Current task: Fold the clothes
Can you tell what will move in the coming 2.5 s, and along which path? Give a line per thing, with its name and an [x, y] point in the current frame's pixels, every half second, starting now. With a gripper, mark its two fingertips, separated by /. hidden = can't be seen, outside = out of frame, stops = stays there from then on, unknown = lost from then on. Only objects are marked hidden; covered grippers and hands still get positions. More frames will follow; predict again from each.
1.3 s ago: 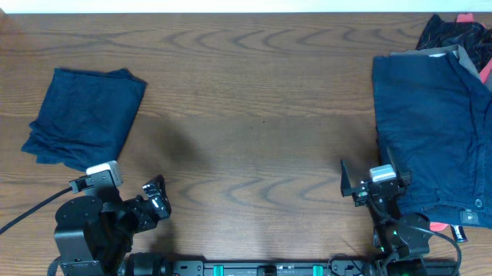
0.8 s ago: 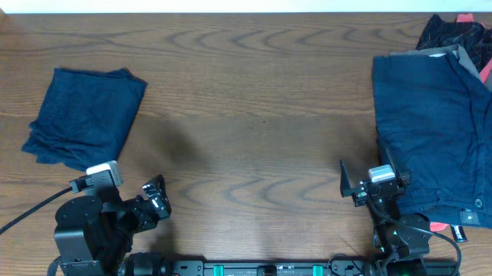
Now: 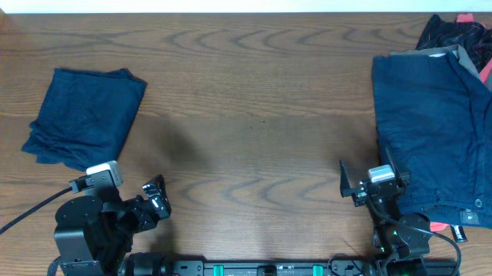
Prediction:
robot's left gripper: [120, 188]/[162, 177] [117, 177]/[160, 169] [124, 154]/[165, 151] [132, 157]/[172, 155] stops

